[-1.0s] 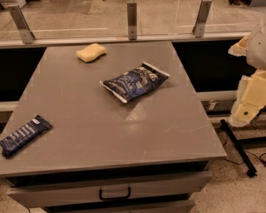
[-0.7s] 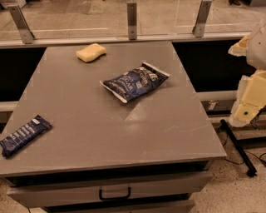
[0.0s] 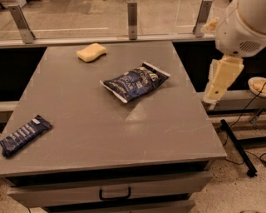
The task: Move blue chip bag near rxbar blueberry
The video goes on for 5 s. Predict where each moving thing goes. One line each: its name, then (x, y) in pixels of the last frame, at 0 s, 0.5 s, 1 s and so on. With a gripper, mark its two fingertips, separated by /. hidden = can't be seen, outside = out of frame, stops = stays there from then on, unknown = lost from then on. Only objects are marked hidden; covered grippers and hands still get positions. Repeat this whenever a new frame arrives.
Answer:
blue chip bag: (135, 83) (135, 83) (135, 83) (135, 83) (135, 83) (135, 83) (135, 83) (135, 83) (137, 84) (139, 86) (143, 85)
robot gripper with yellow fingers: (209, 101)/(202, 30) (187, 91)/(176, 28) (170, 89)/(157, 37) (171, 90)/(155, 40) (174, 97)/(150, 49) (175, 103)/(145, 58) (171, 106)/(136, 63) (164, 108)/(128, 72) (162, 109)/(130, 80) (150, 100)/(135, 84) (148, 94)/(140, 82)

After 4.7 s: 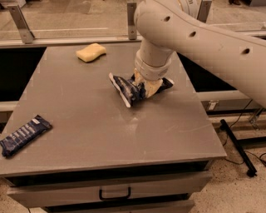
blue chip bag: (140, 87) (144, 84) (144, 81) (139, 79) (122, 84) (110, 88) (92, 86) (72, 85) (56, 93) (43, 103) (40, 112)
robot gripper with yellow fingers: (147, 97)/(136, 85) (148, 92)/(142, 80) (147, 89)/(142, 77) (143, 87)/(138, 74) (128, 91)/(122, 79) (118, 93)/(111, 82) (103, 90)/(94, 81) (85, 87)/(75, 79) (71, 93)/(59, 88) (61, 102)/(47, 99) (57, 109)/(44, 107)

